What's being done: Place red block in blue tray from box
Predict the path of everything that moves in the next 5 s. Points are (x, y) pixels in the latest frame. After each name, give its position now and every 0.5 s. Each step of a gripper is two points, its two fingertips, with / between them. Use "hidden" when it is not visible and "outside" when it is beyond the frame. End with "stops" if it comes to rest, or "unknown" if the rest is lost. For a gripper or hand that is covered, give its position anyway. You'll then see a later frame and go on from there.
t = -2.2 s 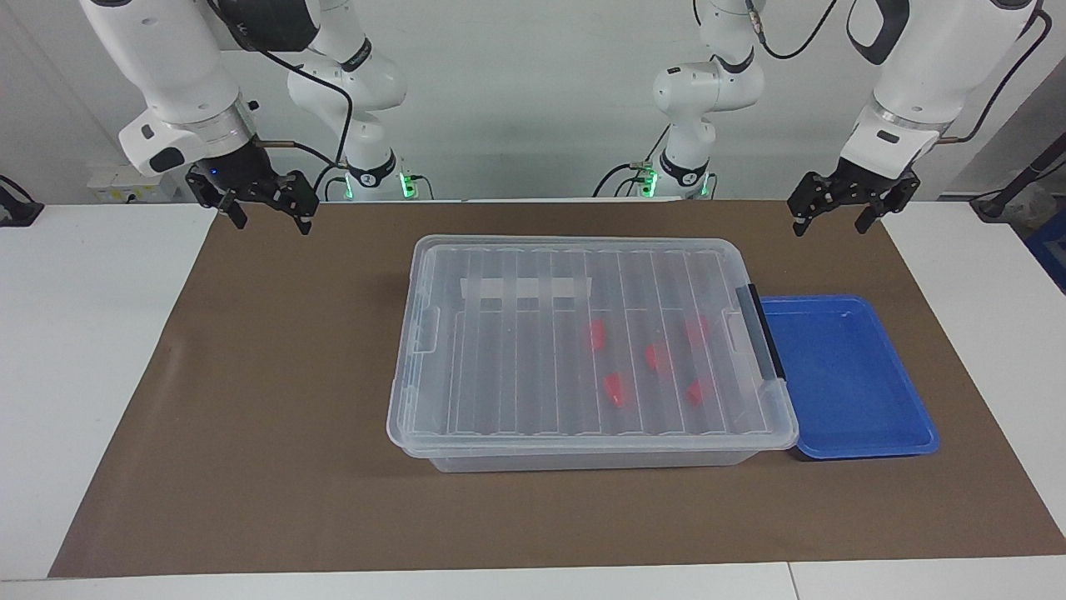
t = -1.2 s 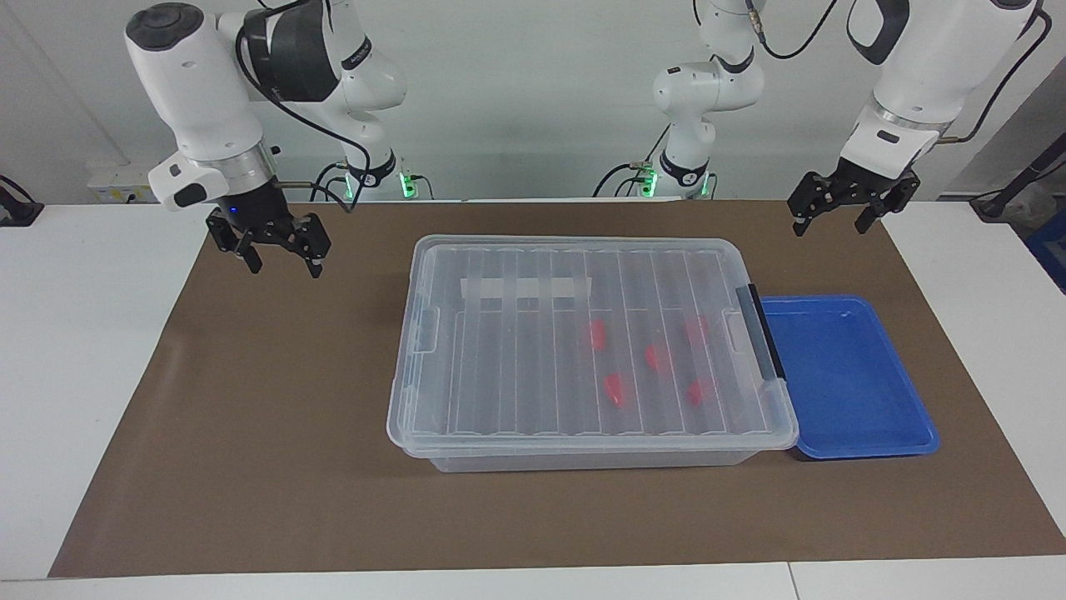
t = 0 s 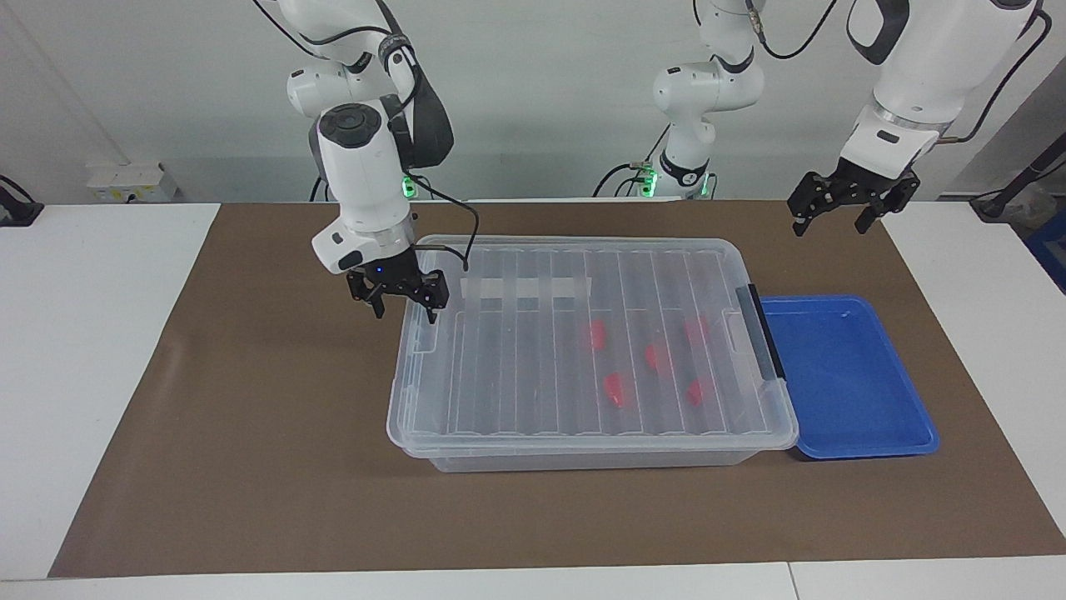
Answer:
clear plastic box lid: (585, 340) (553, 338) (501, 338) (461, 339) (443, 340) stops
red block: (658, 358) (658, 358) (658, 358) (658, 358) (658, 358) (658, 358) (658, 358) (658, 358) (660, 356) (674, 328) (771, 280)
robot's left gripper: (801, 231)/(859, 229) (801, 231)/(859, 229) (799, 229)/(857, 226) (811, 241)/(865, 234) (790, 281)/(838, 272) (691, 342)/(730, 323) (647, 382)/(685, 363) (643, 380)/(682, 362) (652, 374)/(667, 367) (677, 342)/(692, 333) (764, 289)/(781, 282)
robot's right gripper: (381, 315)/(429, 320) (352, 319)/(386, 321) (303, 326)/(337, 325) (262, 329)/(297, 325) (245, 328)/(281, 324) (231, 324)/(289, 318) (241, 302)/(301, 300) (229, 257)/(290, 265) (228, 227)/(287, 236) stops

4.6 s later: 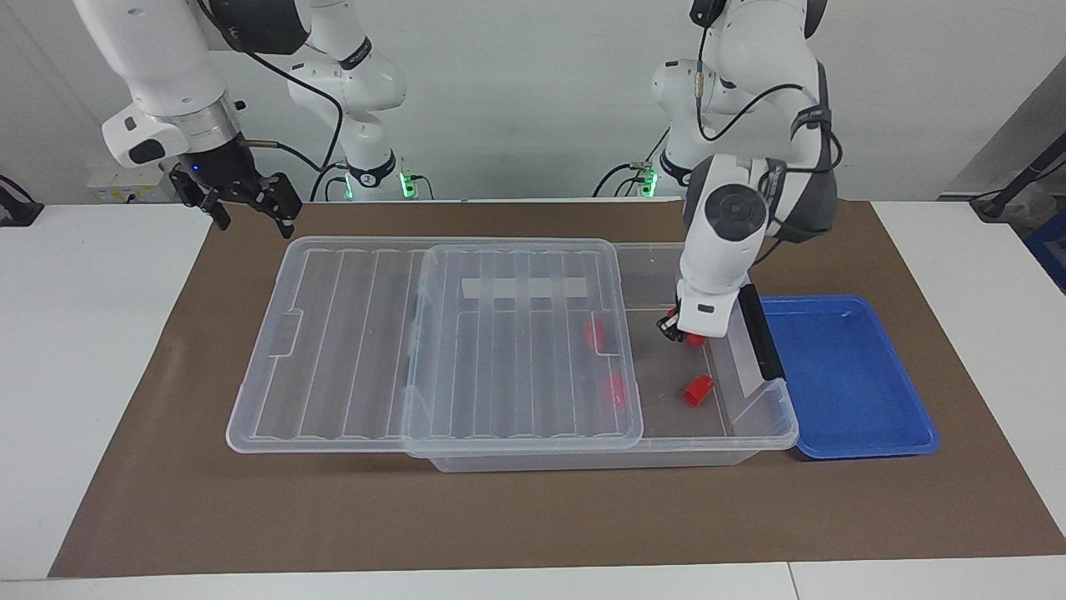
clear plastic box lid: (441, 340) (441, 340) (441, 340) (441, 340) (441, 340) (441, 340) (473, 340) (523, 339) (560, 338) (577, 339) (585, 340)
red block: (678, 320) (786, 274) (814, 306) (822, 328) (815, 341) (805, 348) stops
robot's left gripper: (684, 332)/(699, 323) (780, 289)/(797, 283) (832, 324)/(849, 322) (817, 336)/(834, 335) (806, 354)/(823, 353) (798, 359)/(813, 357) (798, 359)/(813, 357) (788, 357)/(829, 353) (807, 332)/(853, 328) (811, 282)/(861, 279) (804, 243)/(859, 241)
robot's right gripper: (227, 226)/(286, 234) (230, 227)/(287, 235) (242, 264)/(255, 266) (229, 309)/(229, 309) (241, 327)/(241, 327) (257, 328)/(258, 328) (294, 328)/(294, 328) (346, 323)/(346, 323) (380, 317)/(381, 317) (398, 313)/(398, 313) (399, 310)/(399, 310)

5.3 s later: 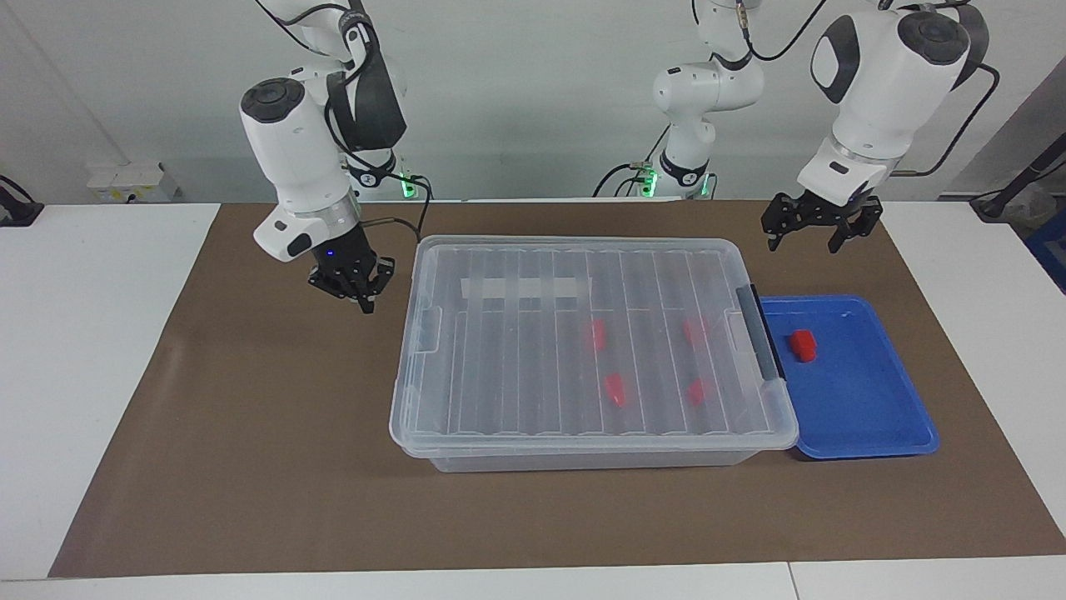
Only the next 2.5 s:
robot's right gripper: (370, 310)/(370, 310) (291, 298)/(306, 299) (238, 243)/(295, 249) (234, 218)/(293, 224) stops

